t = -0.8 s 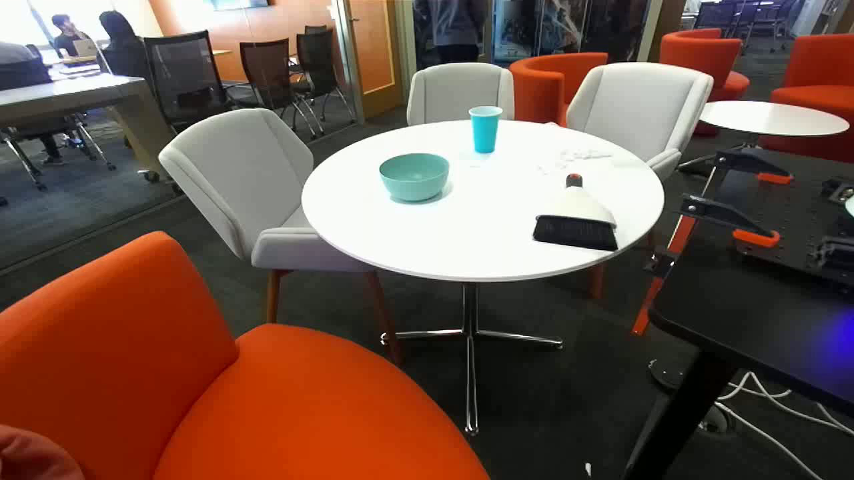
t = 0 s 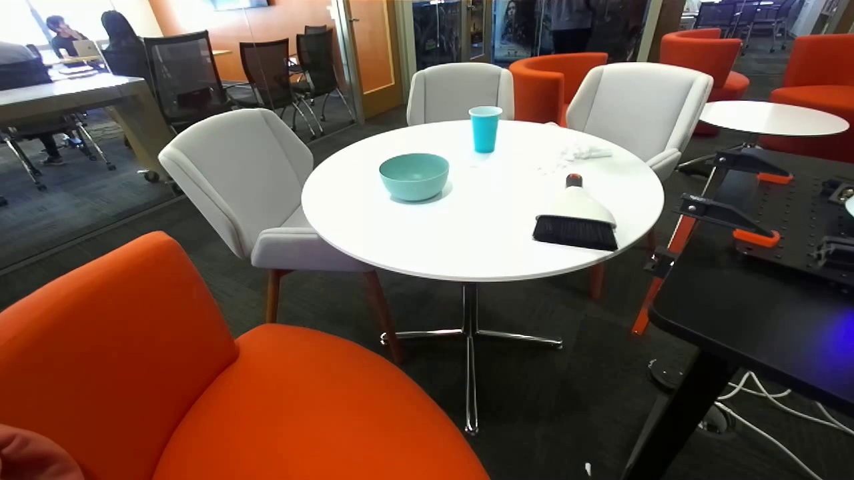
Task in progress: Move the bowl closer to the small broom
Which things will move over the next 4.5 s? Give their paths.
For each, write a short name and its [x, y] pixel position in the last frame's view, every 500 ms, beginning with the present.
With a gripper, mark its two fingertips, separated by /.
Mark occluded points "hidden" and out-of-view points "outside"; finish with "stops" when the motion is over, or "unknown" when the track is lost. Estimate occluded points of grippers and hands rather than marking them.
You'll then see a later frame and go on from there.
teal bowl: [415, 176] [415, 176] [415, 176] [415, 176] [415, 176] [416, 175] [414, 173] [413, 179] [453, 198] [489, 210]
gripper: outside [505, 49]/[477, 53] [475, 77]/[447, 80] [468, 93]/[441, 95] [462, 140]/[436, 143] [455, 160]/[436, 162] [441, 165]/[437, 166] [433, 170]/[431, 170] [459, 188]/[459, 188] [489, 194]/[489, 194]

